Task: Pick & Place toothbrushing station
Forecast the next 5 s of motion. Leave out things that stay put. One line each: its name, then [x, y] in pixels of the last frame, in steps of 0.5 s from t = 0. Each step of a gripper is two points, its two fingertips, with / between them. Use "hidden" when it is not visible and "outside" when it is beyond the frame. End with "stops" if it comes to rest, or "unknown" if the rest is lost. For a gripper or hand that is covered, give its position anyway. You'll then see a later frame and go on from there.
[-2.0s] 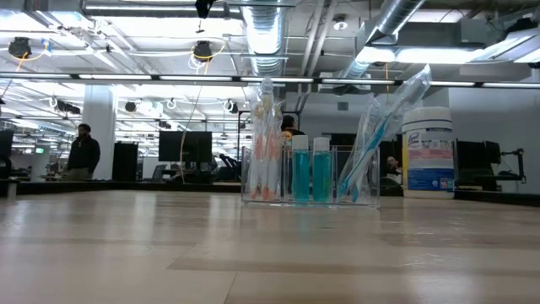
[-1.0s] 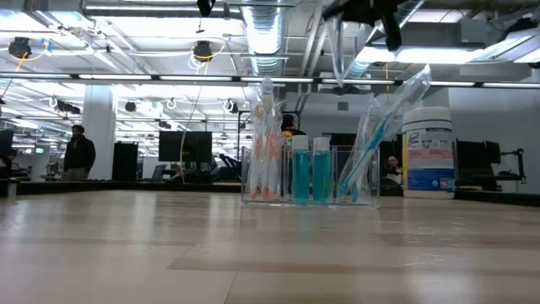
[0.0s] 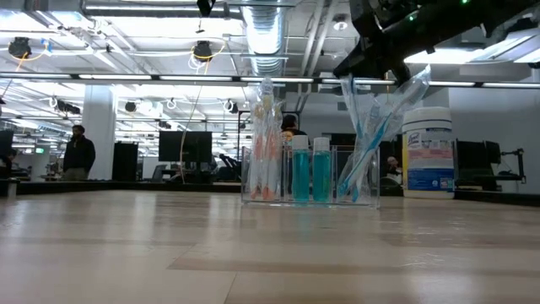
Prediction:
blue toothbrush in clear wrapper: [354, 106] [348, 103] [342, 100] [337, 96] [336, 105] [336, 105] [337, 106] [342, 114] [348, 121] [356, 130] [360, 134]
robot's right gripper: [336, 73]/[336, 73] [331, 66]/[331, 66] [307, 67]/[307, 67] [321, 64]/[321, 64] [319, 73]/[319, 73] [322, 73]/[323, 74] [321, 67]/[323, 71] [320, 62]/[323, 68] [330, 50]/[333, 57] [337, 58]/[342, 70] outside

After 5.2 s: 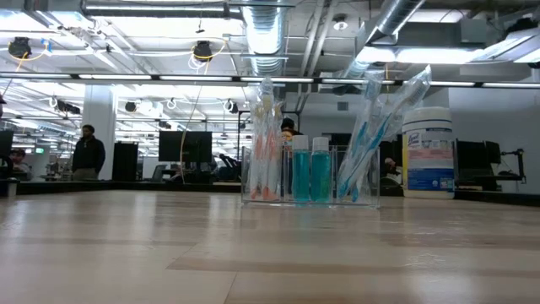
robot's left gripper: outside outside outside outside [135, 7]/[132, 1] [148, 51]/[146, 47] [156, 83]/[156, 79] [149, 67]/[147, 62] [102, 5]/outside outside outside
robot's right gripper: outside outside outside outside [455, 19]/[446, 38] [452, 44]/[439, 68] [493, 23]/[467, 51] [495, 25]/[469, 54] [495, 25]/[469, 54] [451, 46]/[437, 70] [437, 56]/[427, 77]

